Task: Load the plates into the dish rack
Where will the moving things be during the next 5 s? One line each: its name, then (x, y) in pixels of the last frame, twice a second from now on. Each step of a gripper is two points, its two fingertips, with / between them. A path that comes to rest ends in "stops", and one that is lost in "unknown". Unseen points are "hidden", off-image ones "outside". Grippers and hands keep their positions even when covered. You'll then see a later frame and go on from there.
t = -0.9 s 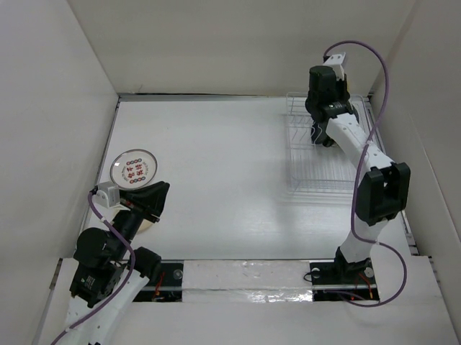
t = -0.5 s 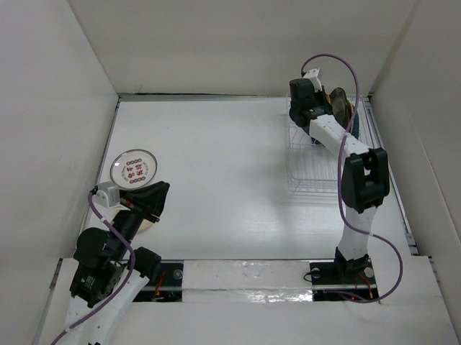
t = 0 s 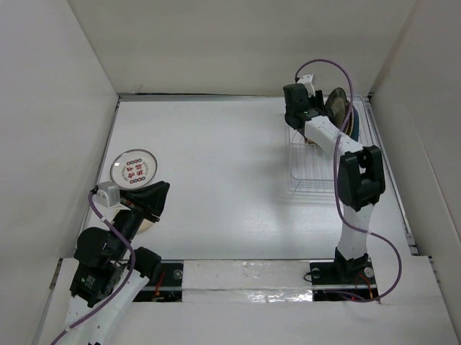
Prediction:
cream plate with dark patch: (135, 213) (135, 213) (135, 213) (132, 216) (147, 213) (220, 148) hidden hidden (308, 125) stops
left gripper: (163, 182)/(169, 185) (159, 178)/(163, 181) (154, 177)/(159, 179) (151, 177)/(157, 179) (150, 178)/(157, 179) (153, 180)/(160, 181) (156, 181)/(164, 184) (156, 182)/(165, 185) (157, 182)/(166, 185) (159, 180)/(166, 183) (160, 179)/(166, 181)
right gripper: (304, 110)/(317, 111) (217, 139)/(225, 145) (166, 175)/(170, 183) (147, 198)/(151, 205) (164, 201)/(167, 205) (235, 145)/(238, 149) (294, 108)/(298, 111) (304, 112)/(310, 113) (300, 113)/(312, 114) (219, 131)/(226, 139) (170, 152)/(175, 158)

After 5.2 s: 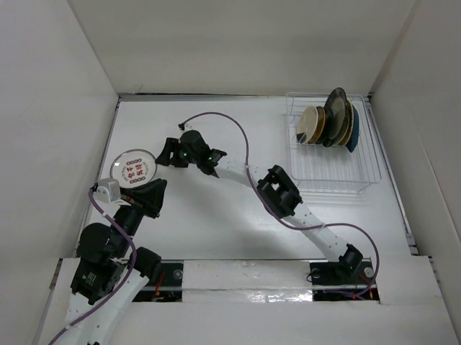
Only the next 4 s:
white plate with red characters: (133, 169) (133, 169) (134, 170) (194, 144) (290, 88) hidden (303, 121) stops
left gripper: (161, 179)/(166, 181) (158, 180)/(164, 183) (157, 181)/(163, 183) (157, 181)/(163, 183) (156, 181)/(163, 183) (157, 181)/(163, 183) (157, 180)/(165, 183) (158, 178)/(175, 182) (147, 167)/(168, 171)
right gripper: (156, 160)/(160, 165) (151, 167)/(156, 171) (155, 171)/(157, 174) (209, 148)/(211, 151) (298, 105)/(301, 108) (302, 110)/(309, 111) (300, 116)/(310, 117) (278, 119)/(280, 139) (285, 149)/(308, 139)

